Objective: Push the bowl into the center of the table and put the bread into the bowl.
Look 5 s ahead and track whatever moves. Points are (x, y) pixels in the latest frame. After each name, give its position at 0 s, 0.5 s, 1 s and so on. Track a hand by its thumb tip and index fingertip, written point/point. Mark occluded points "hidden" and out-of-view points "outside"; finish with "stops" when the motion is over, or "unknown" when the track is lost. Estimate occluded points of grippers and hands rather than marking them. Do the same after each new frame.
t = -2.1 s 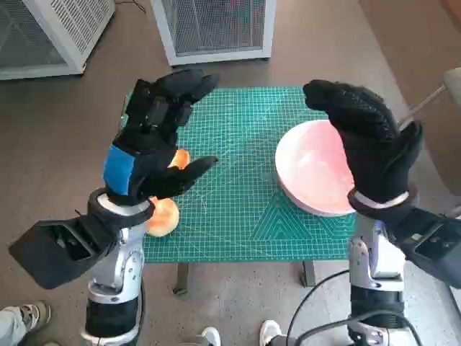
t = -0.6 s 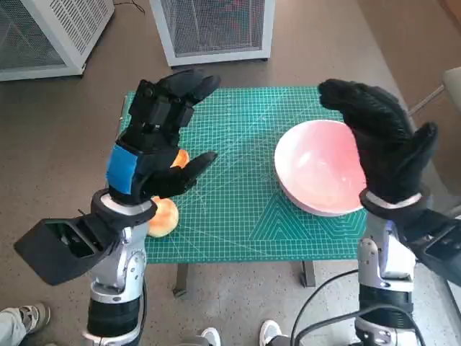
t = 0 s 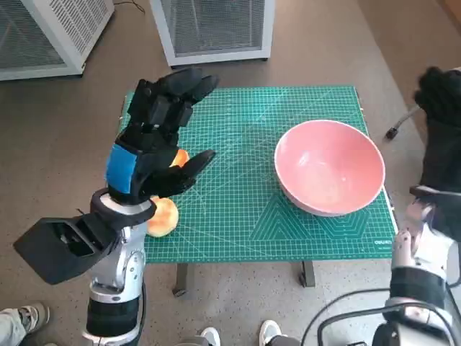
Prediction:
pink bowl: (329, 168) (329, 168) (329, 168) (311, 170) (288, 170) (264, 171) (251, 172) stops
hand on the left: (214, 153)/(217, 78) (213, 154)/(216, 80) (211, 155)/(215, 82) (206, 156)/(208, 83) (197, 164)/(195, 89) (187, 170)/(184, 92) (179, 172)/(174, 93) (173, 169)/(166, 93) (167, 163)/(157, 89) (160, 148)/(148, 74) (168, 147)/(157, 75)
hand on the right: (460, 112)/(432, 71) (452, 129)/(421, 101) (443, 146)/(410, 132) (412, 143)/(380, 135) (384, 129)/(352, 124) (358, 118)/(326, 113) (348, 104)/(314, 99) (357, 83)/(321, 74) (372, 68)/(322, 52) (399, 84)/(304, 52) (404, 114)/(294, 79)

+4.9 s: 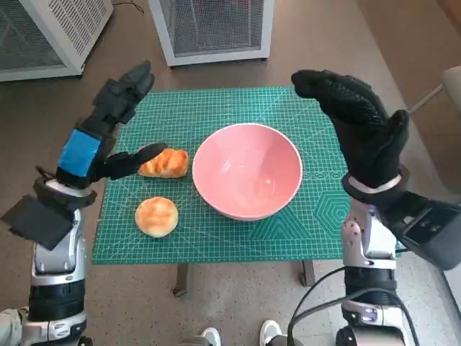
oblong striped bread: (161, 162) (161, 162) (161, 162) (161, 162) (161, 162) (161, 162) (163, 163) (163, 164) (165, 122) (193, 113) (235, 145)
hand on the left: (166, 146)/(152, 75) (176, 153)/(176, 76) (174, 162)/(184, 94) (161, 170)/(179, 122) (155, 181)/(167, 135) (160, 185)/(169, 141) (162, 183)/(175, 145) (161, 182)/(175, 148) (163, 143)/(178, 102) (184, 132)/(207, 89) (222, 160)/(253, 125)
hand on the right: (403, 112)/(294, 77) (411, 123)/(295, 85) (415, 131)/(295, 89) (422, 136)/(297, 89) (428, 134)/(301, 88) (429, 136)/(301, 89) (433, 139)/(305, 90) (434, 144)/(307, 95) (438, 145)/(309, 95) (442, 146)/(312, 96) (444, 147)/(313, 98)

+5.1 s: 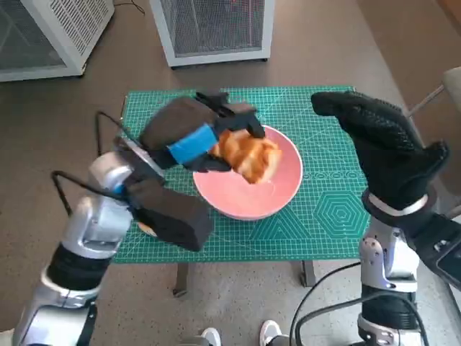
oblong striped bread: (244, 154) (246, 166) (241, 181) (235, 189) (246, 174) stops
round bread bun: (157, 216) (157, 216) (157, 216) (157, 216) (157, 216) (157, 216) (157, 216) (157, 216) (156, 215) (151, 213) (162, 197)
hand on the left: (230, 167)/(263, 135) (231, 179)/(267, 147) (227, 187)/(267, 143) (214, 191)/(255, 129) (181, 204)/(218, 133) (154, 226)/(190, 154) (152, 241)/(183, 174) (161, 247)/(187, 189) (160, 242)/(185, 192) (155, 236)/(178, 199) (166, 220)/(190, 189)
hand on the right: (444, 147)/(313, 98) (451, 155)/(320, 99) (452, 159)/(322, 100) (444, 160)/(319, 101) (442, 159)/(316, 105) (445, 159)/(316, 108) (448, 158)/(317, 108) (452, 157)/(321, 107) (455, 159)/(323, 107) (457, 162)/(325, 108) (455, 163)/(325, 109)

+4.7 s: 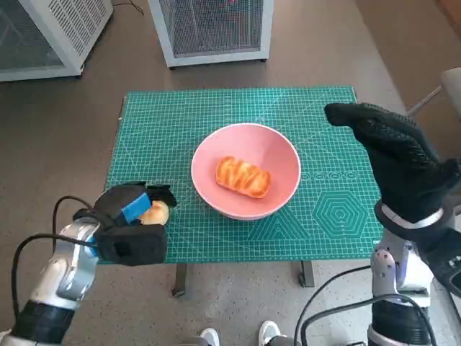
round bread bun: (148, 213) (171, 187) (193, 160) (215, 153) (235, 158) (249, 165) (251, 174) (248, 195) (242, 195) stops
hand on the left: (153, 234)/(175, 203) (176, 211)/(201, 180) (198, 188)/(226, 156) (219, 181)/(248, 150) (238, 184)/(269, 154) (249, 186)/(283, 151) (249, 187)/(287, 135) (243, 177)/(275, 107) (231, 158)/(245, 65) (216, 145)/(217, 39) (203, 144)/(204, 39)
hand on the right: (458, 164)/(326, 109) (454, 163)/(324, 110) (449, 163)/(323, 111) (448, 163)/(322, 111) (448, 164)/(322, 111) (446, 163)/(321, 110) (442, 159)/(318, 108) (445, 150)/(317, 100) (445, 137)/(314, 87) (440, 122)/(309, 74) (430, 113)/(303, 67)

